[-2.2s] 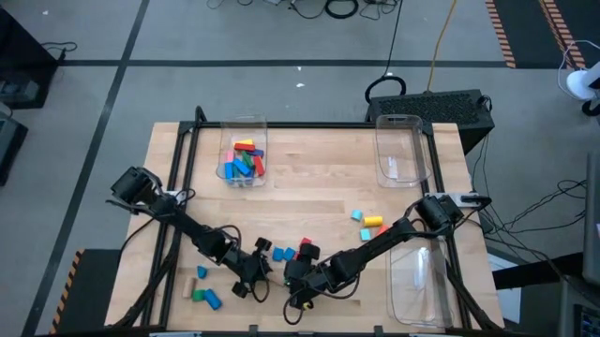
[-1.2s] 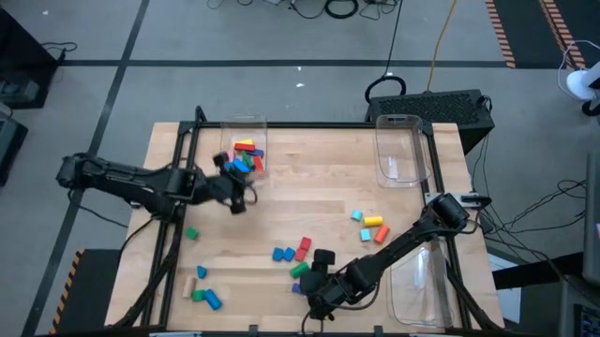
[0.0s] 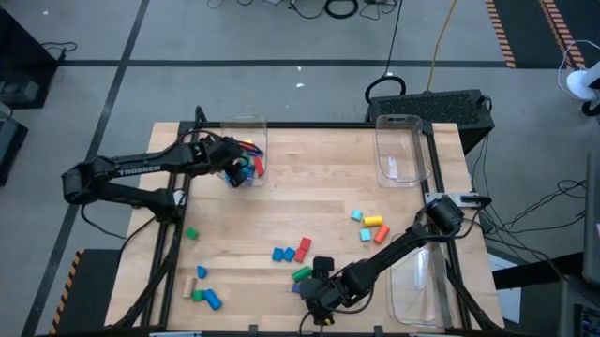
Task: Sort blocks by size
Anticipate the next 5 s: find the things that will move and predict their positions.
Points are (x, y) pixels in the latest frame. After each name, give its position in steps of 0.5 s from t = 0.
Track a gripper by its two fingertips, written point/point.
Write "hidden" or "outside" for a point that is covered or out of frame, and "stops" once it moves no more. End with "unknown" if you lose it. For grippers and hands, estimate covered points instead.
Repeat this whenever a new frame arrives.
long purple block: (304, 289) (302, 286) (299, 278) (289, 253) (276, 229) (275, 227) (274, 225) (272, 225) (271, 223) (272, 223) (262, 202)
robot's left gripper: (233, 153)/(241, 163) (250, 174)/(255, 187) (259, 210)/(263, 222) (263, 222)/(267, 230) (263, 223)/(267, 231) (265, 222)/(269, 230) (266, 221)/(270, 229) (269, 222)/(272, 231) (270, 227)/(271, 231) (271, 225)/(271, 228) (273, 202)/(274, 205)
robot's right gripper: (309, 300)/(309, 284) (309, 292)/(309, 281) (305, 281)/(306, 276) (290, 253)/(292, 248) (279, 230)/(281, 225) (278, 229)/(280, 224) (279, 226)/(282, 221) (278, 226)/(280, 222) (278, 227)/(280, 222) (278, 229)/(281, 223) (282, 229)/(292, 214)

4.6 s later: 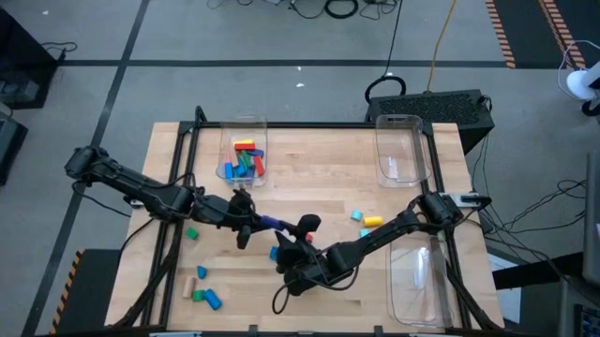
long purple block: (272, 223) (259, 197) (247, 170) (242, 175) stops
robot's left gripper: (271, 221)/(272, 224) (272, 194)/(273, 197) (244, 161)/(246, 163) (232, 159)/(238, 165) (230, 163)/(237, 173) (210, 198)/(214, 210) (199, 208)/(209, 218) (194, 217)/(203, 228) (189, 231)/(191, 245) (195, 228)/(189, 241) (190, 226)/(184, 239)
robot's right gripper: (277, 232)/(281, 224) (284, 227)/(294, 212) (286, 230)/(296, 215) (285, 231)/(294, 216) (284, 231)/(293, 216) (285, 227)/(292, 211) (285, 235)/(291, 219) (285, 239)/(292, 223) stops

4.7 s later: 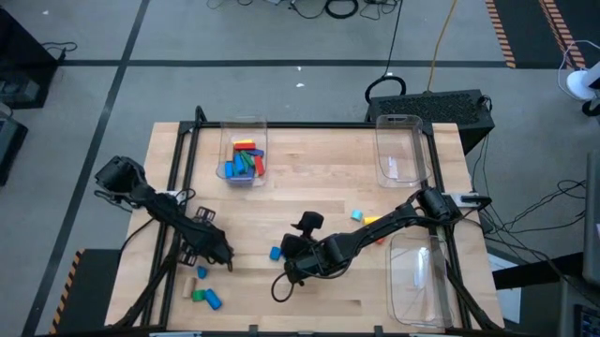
small green block: hidden hidden hidden hidden hidden (276, 256) (276, 255) (275, 255) (279, 253) (301, 226) (327, 194)
robot's left gripper: (197, 229)/(191, 242) (191, 228)/(186, 239) (199, 235)/(197, 243) (245, 250)/(242, 259) (271, 252)/(268, 260) (277, 253)/(273, 261) (278, 251)/(275, 259) (279, 250)/(274, 260) (271, 235)/(268, 245) (260, 212)/(259, 223) (257, 220)/(257, 230)
robot's right gripper: (286, 241)/(292, 224) (286, 242)/(292, 225) (286, 243)/(290, 226) (285, 265)/(283, 248) (278, 272)/(273, 259) (276, 257)/(271, 242) (274, 259)/(270, 250) (275, 257)/(273, 252) (281, 255)/(280, 253) (306, 228)/(306, 225) (333, 197)/(333, 195)

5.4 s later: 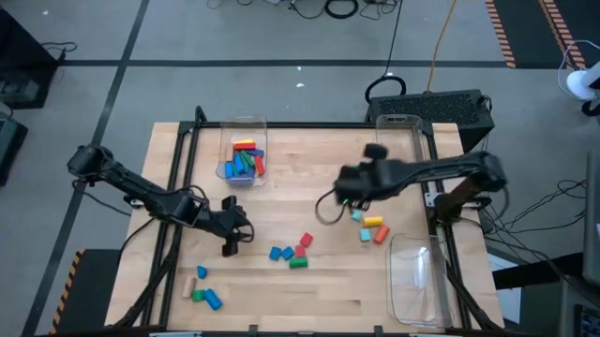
robot's left gripper: (251, 225)/(252, 235) (258, 224)/(258, 235) (262, 226)/(263, 237) (256, 234)/(256, 245) (254, 237)/(255, 248) (231, 238)/(234, 248) (208, 261)/(210, 272) (197, 267)/(194, 278) (201, 262)/(193, 271) (215, 270)/(208, 278) (210, 265)/(204, 275)
robot's right gripper: (362, 172)/(363, 170) (396, 164)/(398, 162) (396, 157)/(398, 156) (393, 159)/(396, 158) (384, 159)/(394, 154) (377, 144)/(388, 139) (355, 166)/(364, 159) (337, 186)/(346, 177) (336, 189)/(344, 180) stops

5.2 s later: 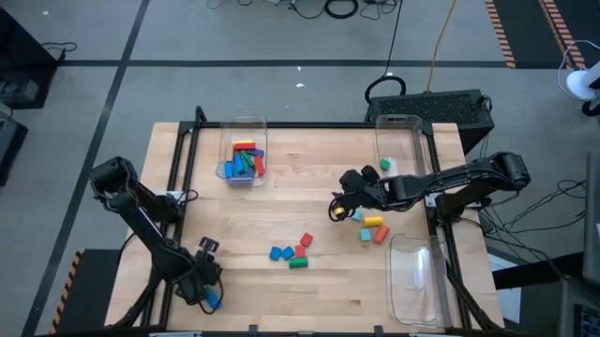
small blue block: hidden hidden (275, 250) (281, 245) (289, 238) (296, 237) (300, 237) hidden hidden hidden hidden
robot's left gripper: (211, 266)/(207, 273) (238, 251)/(237, 256) (275, 252)/(274, 258) (290, 239)/(288, 244) (293, 235)/(291, 241) (298, 235)/(296, 240) (303, 235)/(300, 239) (306, 224)/(302, 233) (306, 185)/(307, 194) (302, 174)/(304, 184) (296, 183)/(299, 193)
robot's right gripper: (332, 192)/(341, 183) (323, 212)/(329, 201) (312, 249)/(312, 235) (302, 251)/(299, 237) (297, 246)/(292, 234) (296, 240)/(290, 229) (300, 239)/(295, 230) (310, 228)/(308, 221) (352, 180)/(353, 173) (388, 152)/(393, 148) (389, 154)/(397, 148)

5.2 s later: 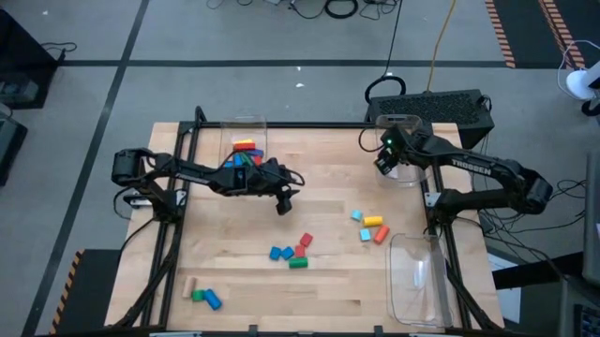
robot's left gripper: (296, 181)/(299, 191) (299, 186)/(302, 195) (302, 200)/(304, 210) (307, 215)/(308, 226) (303, 224)/(304, 236) (303, 224)/(304, 236) (301, 224)/(302, 236) (301, 224)/(302, 235) (301, 225)/(302, 236) (294, 227)/(296, 238) (290, 229)/(291, 240)
robot's right gripper: (388, 154)/(398, 147) (371, 156)/(380, 148) (348, 189)/(353, 177) (344, 218)/(346, 205) (345, 226)/(348, 214) (354, 217)/(358, 206) (356, 220)/(360, 209) (353, 214)/(355, 208) (386, 168)/(390, 162) (392, 163)/(397, 158) (389, 160)/(398, 151)

